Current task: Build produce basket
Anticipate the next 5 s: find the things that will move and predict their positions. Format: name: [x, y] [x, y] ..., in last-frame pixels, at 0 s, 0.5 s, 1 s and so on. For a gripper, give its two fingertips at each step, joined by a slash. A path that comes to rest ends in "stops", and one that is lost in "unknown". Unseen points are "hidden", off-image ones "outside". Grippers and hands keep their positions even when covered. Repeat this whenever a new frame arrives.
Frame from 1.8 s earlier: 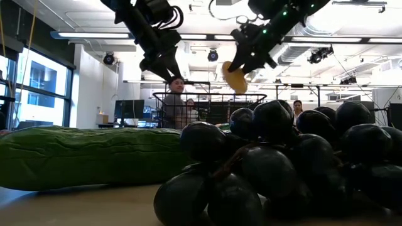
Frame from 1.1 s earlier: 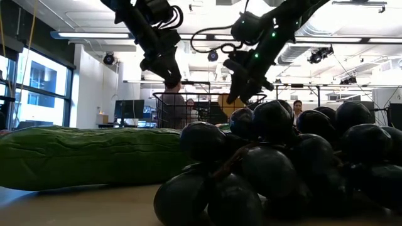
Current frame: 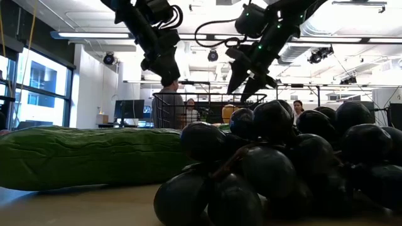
robot's left gripper: [172, 81]/[179, 77] [171, 80]/[177, 76] [161, 78]/[167, 72] [153, 72]/[161, 63] [142, 59]/[151, 43] [121, 43]/[127, 19] [114, 38]/[119, 13] [114, 38]/[119, 13] [113, 38]/[118, 12] [113, 38]/[118, 12] [121, 42]/[126, 19]
robot's right gripper: [229, 93]/[240, 100] [231, 63]/[242, 73] [251, 53]/[261, 65] [283, 52]/[289, 66] [329, 41]/[326, 60] [392, 38]/[376, 64] outside outside outside outside outside

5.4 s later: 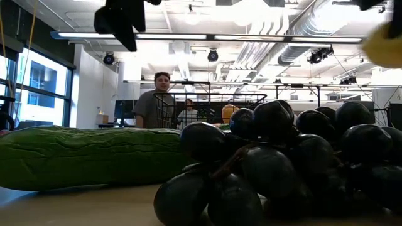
yellow lemon: [387, 45] [297, 43] [255, 42] [241, 66] [236, 91] [236, 102] hidden hidden hidden hidden hidden
robot's left gripper: [135, 51]/[142, 33] [148, 62]/[157, 52] [155, 72]/[166, 66] [158, 76]/[167, 72] [158, 77]/[166, 76] [156, 78]/[164, 77] [157, 78]/[164, 77] [149, 82]/[156, 79] [144, 79]/[152, 75] [125, 74]/[134, 70] [97, 63]/[108, 58]
robot's right gripper: [386, 43]/[393, 54] [288, 43]/[293, 50] [249, 41]/[254, 46] [237, 66]/[242, 69] [231, 91]/[236, 93] [230, 97]/[238, 101] [231, 95]/[240, 100] [234, 72]/[243, 78] [237, 61]/[246, 69] [243, 53]/[250, 64] [258, 41]/[262, 57]

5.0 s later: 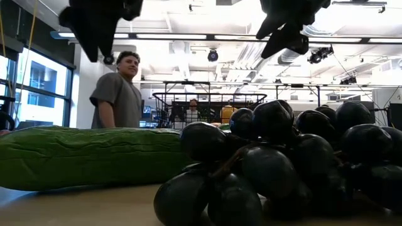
reddish elongated produce: [3, 136] [3, 136] [3, 136] [3, 136] [3, 136] [3, 136] [3, 136] [3, 136] [7, 135] [36, 120] [81, 84]
robot's left gripper: [95, 62]/[106, 57] [34, 45]/[58, 43] [1, 36]/[33, 39] outside/[25, 67] outside/[38, 99] [5, 109]/[45, 115] outside/[33, 132] outside/[28, 152] [4, 146]/[22, 150] [24, 135]/[32, 137] [91, 88]/[97, 87]
robot's right gripper: [258, 41]/[262, 57] [264, 41]/[269, 58] [265, 41]/[269, 58] [266, 42]/[270, 59] [266, 45]/[266, 58] [267, 47]/[265, 59] [270, 50]/[268, 61] [272, 51]/[269, 62] [272, 51]/[269, 62] [268, 53]/[267, 62] [261, 53]/[265, 63]

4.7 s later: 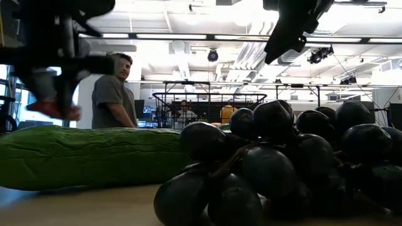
reddish elongated produce: [54, 110] [100, 67] [143, 37] [163, 36] [168, 41] [173, 57] [177, 78] [179, 98] [182, 113] hidden hidden
robot's left gripper: [55, 118]/[62, 118] [108, 68]/[113, 66] [147, 42]/[150, 39] [167, 40]/[170, 38] [169, 45]/[172, 43] [176, 59]/[178, 57] [183, 80]/[186, 78] [181, 100]/[184, 99] [180, 106]/[185, 104] [178, 107]/[188, 103] [185, 86]/[193, 79]
robot's right gripper: [266, 53]/[266, 63] [259, 53]/[265, 63] [254, 53]/[265, 63] [251, 52]/[263, 62] [241, 53]/[252, 62] [241, 58]/[251, 65] [241, 60]/[251, 66] [241, 60]/[251, 67] stops

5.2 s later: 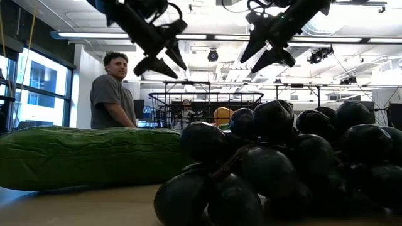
green lime: [222, 138] [222, 138] [222, 138] [222, 138] [222, 138] [222, 138] [222, 138] [222, 138] [222, 138] [220, 134] [210, 114]
robot's left gripper: [178, 78]/[186, 71] [152, 67]/[159, 61] [137, 64]/[143, 56] [109, 64]/[114, 57] [99, 62]/[104, 53] [97, 62]/[105, 53] [97, 62]/[106, 53] [98, 62]/[107, 53] [98, 62]/[108, 53] [100, 62]/[110, 54] [108, 63]/[117, 56]
robot's right gripper: [241, 62]/[250, 71] [247, 57]/[258, 70] [269, 50]/[283, 66] [242, 12]/[253, 36] [217, 2]/[223, 28] [232, 13]/[227, 35] [249, 40]/[230, 48] [249, 99]/[228, 98] [245, 132]/[226, 127] [246, 145]/[230, 141] [220, 118]/[215, 120]

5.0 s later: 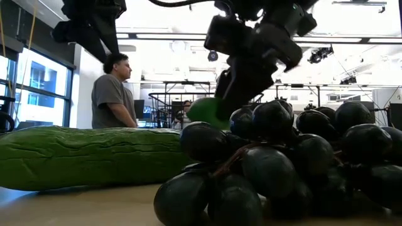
green lime: [210, 114] [191, 88] [193, 80] [205, 87] [217, 96] [215, 111] hidden hidden hidden hidden hidden
robot's left gripper: [108, 63]/[117, 56] [114, 70]/[121, 64] [117, 76]/[127, 72] [116, 81]/[128, 77] [114, 82]/[127, 80] [113, 83]/[126, 81] [113, 84]/[127, 81] [93, 86]/[109, 85] [74, 98]/[92, 96] [80, 94]/[93, 88] [114, 65]/[119, 43]
robot's right gripper: [220, 118]/[215, 120] [193, 88]/[196, 91] [192, 79]/[197, 81] [205, 84]/[209, 85] [217, 95]/[220, 96] [217, 113]/[220, 113] [212, 116]/[217, 117] [214, 105]/[220, 107] [224, 89]/[231, 93] [231, 80]/[241, 87] [228, 76]/[240, 84]

